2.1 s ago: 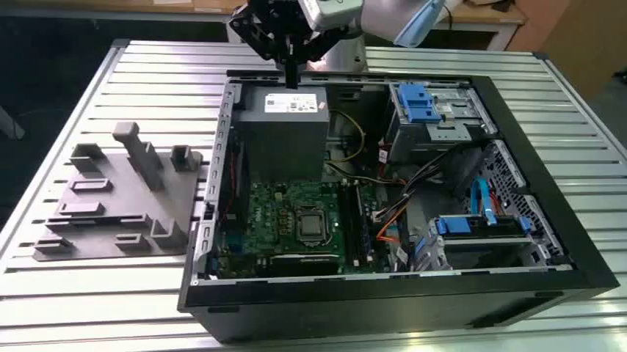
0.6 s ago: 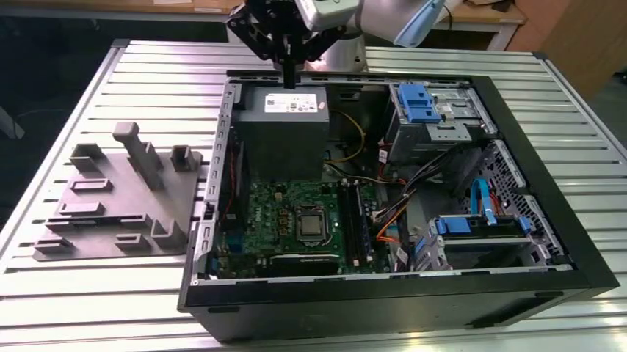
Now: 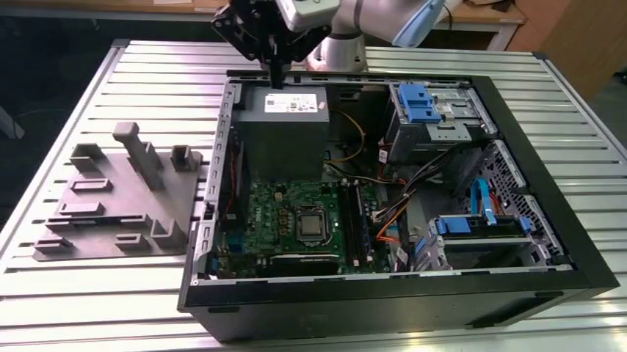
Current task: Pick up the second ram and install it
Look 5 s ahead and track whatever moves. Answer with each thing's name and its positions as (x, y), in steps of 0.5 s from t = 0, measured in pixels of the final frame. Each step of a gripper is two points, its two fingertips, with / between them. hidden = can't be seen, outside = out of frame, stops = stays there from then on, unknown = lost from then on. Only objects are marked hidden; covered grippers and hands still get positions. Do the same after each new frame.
gripper: (278, 94)/(278, 94) (269, 95)/(268, 95) (257, 95)/(257, 95) (248, 95)/(248, 95) (239, 96)/(239, 96) (228, 96)/(228, 96) (219, 97)/(218, 97) (208, 97)/(208, 97) (199, 98)/(199, 98) (192, 98)/(191, 98) (184, 99)/(184, 99)

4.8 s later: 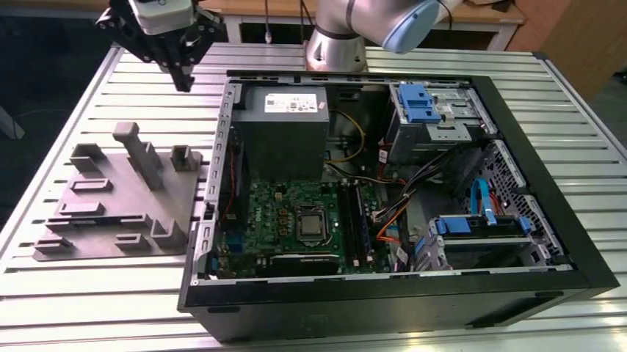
gripper: (187, 98)/(187, 98) (180, 99)/(180, 99) (175, 99)/(175, 99) (168, 99)/(168, 99) (161, 100)/(161, 100) (155, 100)/(154, 100) (147, 102)/(147, 102) (140, 105)/(140, 105) (135, 108)/(135, 108) (129, 111)/(129, 111) (124, 115)/(124, 115)

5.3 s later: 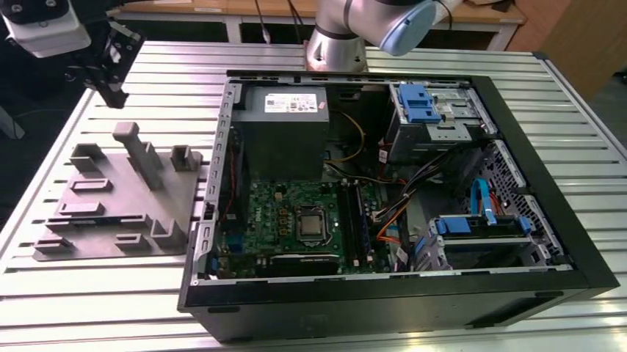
gripper: (121, 117)/(121, 117) (116, 121)/(116, 121) (111, 124)/(111, 124) (106, 127)/(106, 127) (102, 129)/(102, 129) (94, 130)/(94, 130) (84, 133)/(84, 133) (77, 137)/(77, 137) (72, 145)/(72, 145) (67, 155)/(66, 155) (64, 164)/(64, 164)

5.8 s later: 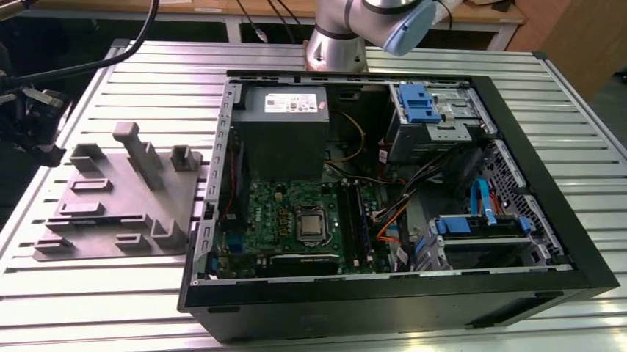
gripper: (61, 176)/(60, 176) (63, 181)/(63, 181) (64, 185)/(64, 185) stops

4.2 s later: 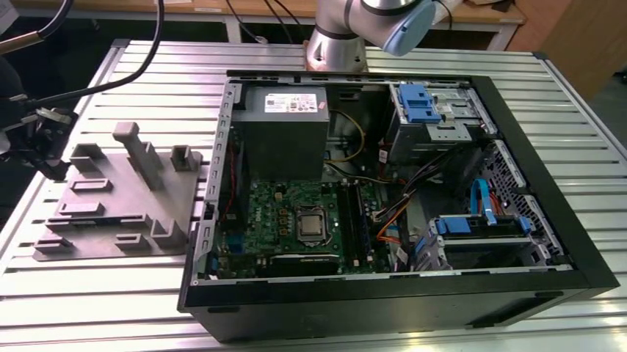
gripper: (66, 188)/(66, 188) (65, 189)/(65, 189) (64, 191)/(64, 191) (63, 193)/(63, 193) (62, 196)/(62, 196) (62, 199)/(61, 199) stops

